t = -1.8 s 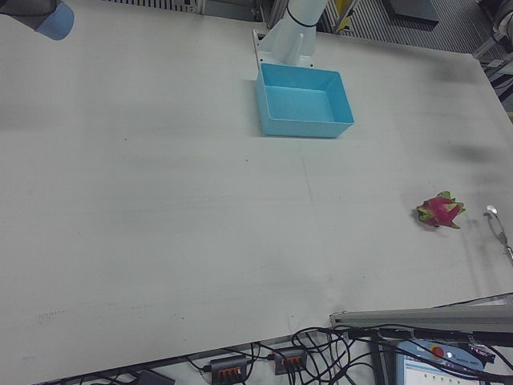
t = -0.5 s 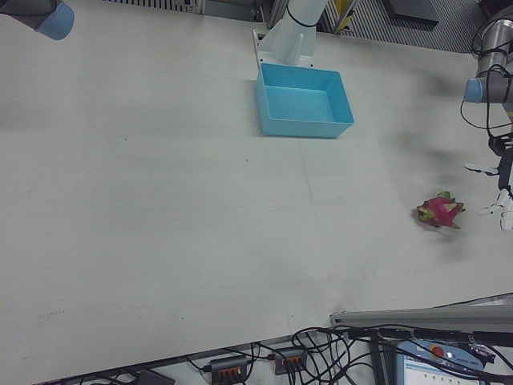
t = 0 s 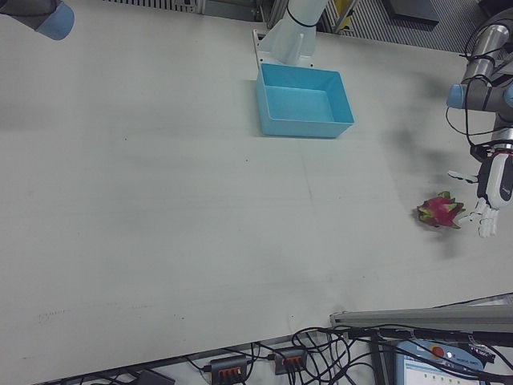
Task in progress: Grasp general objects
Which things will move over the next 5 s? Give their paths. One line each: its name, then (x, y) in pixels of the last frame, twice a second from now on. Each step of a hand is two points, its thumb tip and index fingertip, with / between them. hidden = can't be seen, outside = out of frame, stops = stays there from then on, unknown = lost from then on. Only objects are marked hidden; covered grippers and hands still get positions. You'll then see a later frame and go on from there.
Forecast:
pink dragon fruit: (440, 211) (440, 211) (440, 211) (440, 211) (439, 211) (436, 209) (433, 207) (433, 206) (431, 201) (424, 184) (414, 166)
white robot hand: (449, 172)/(458, 222) (442, 177)/(452, 227) (438, 181)/(448, 230) (435, 184)/(445, 232) (432, 186)/(442, 232) (430, 186)/(439, 225) (430, 186)/(436, 219) (434, 186)/(435, 217) (436, 184)/(432, 211) (430, 170)/(423, 193) (420, 153)/(410, 173)

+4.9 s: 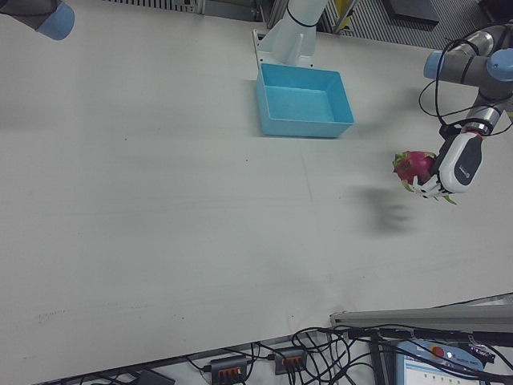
pink dragon fruit: (418, 170) (382, 139) (345, 109) (321, 87) (316, 79) (306, 86) (295, 92) (292, 95) stops
white robot hand: (425, 157)/(415, 177) (387, 126)/(374, 145) (350, 94)/(333, 113) (325, 72)/(306, 91) (319, 64)/(298, 81) (311, 68)/(295, 80) (303, 71)/(293, 79) (344, 88)/(328, 102) (411, 113)/(385, 138) outside outside

